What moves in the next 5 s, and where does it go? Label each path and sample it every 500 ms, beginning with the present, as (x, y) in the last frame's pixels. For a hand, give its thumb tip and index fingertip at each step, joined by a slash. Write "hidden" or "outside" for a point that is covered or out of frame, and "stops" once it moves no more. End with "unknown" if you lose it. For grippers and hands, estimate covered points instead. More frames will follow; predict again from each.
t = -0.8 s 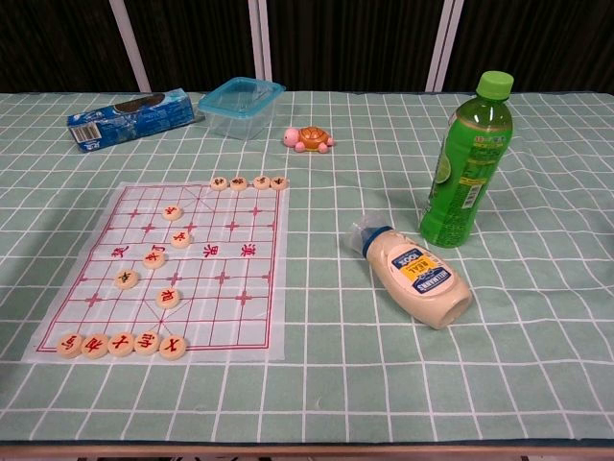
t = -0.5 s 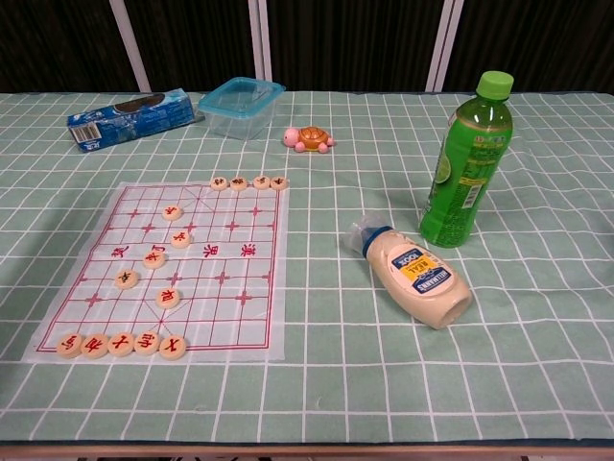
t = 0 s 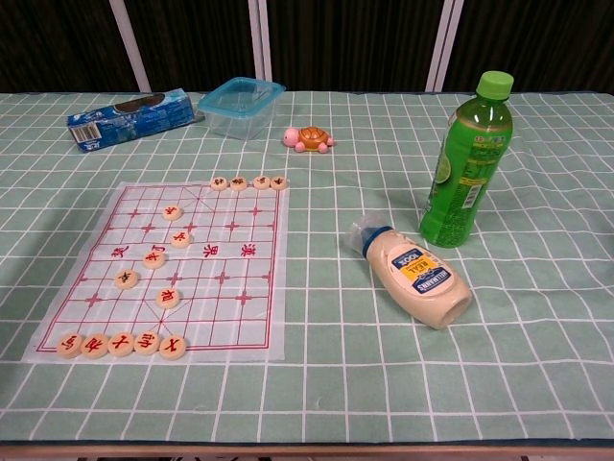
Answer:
round wooden Chinese chess piece with red character: (172, 212) (172, 212) (172, 212) (172, 212) (172, 212) (172, 212) (172, 212) (171, 211) (170, 207) (171, 194) (174, 193)
robot hand with orange fingertips: outside outside outside (58, 174)/(76, 132) (110, 203)/(126, 170) (149, 211)/(160, 189) (161, 220)/(174, 199) (163, 219)/(174, 200) (165, 215)/(174, 199) (167, 202)/(174, 186) (170, 200)/(177, 184)

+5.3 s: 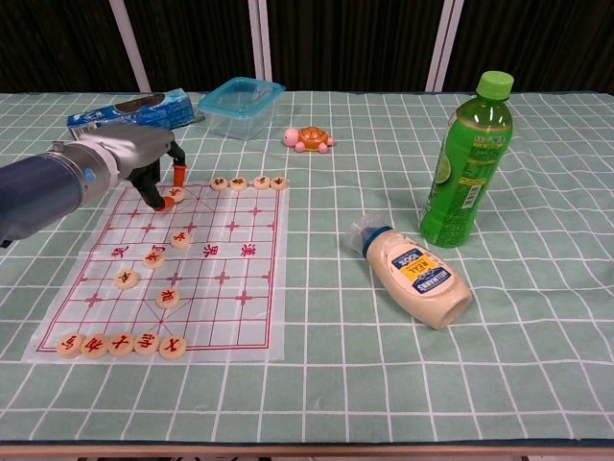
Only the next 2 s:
robot hand with orange fingertips: (171, 201)/(178, 185) (172, 201)/(179, 184) (173, 201)/(181, 183) (165, 187)/(177, 152) (129, 153)/(142, 82)

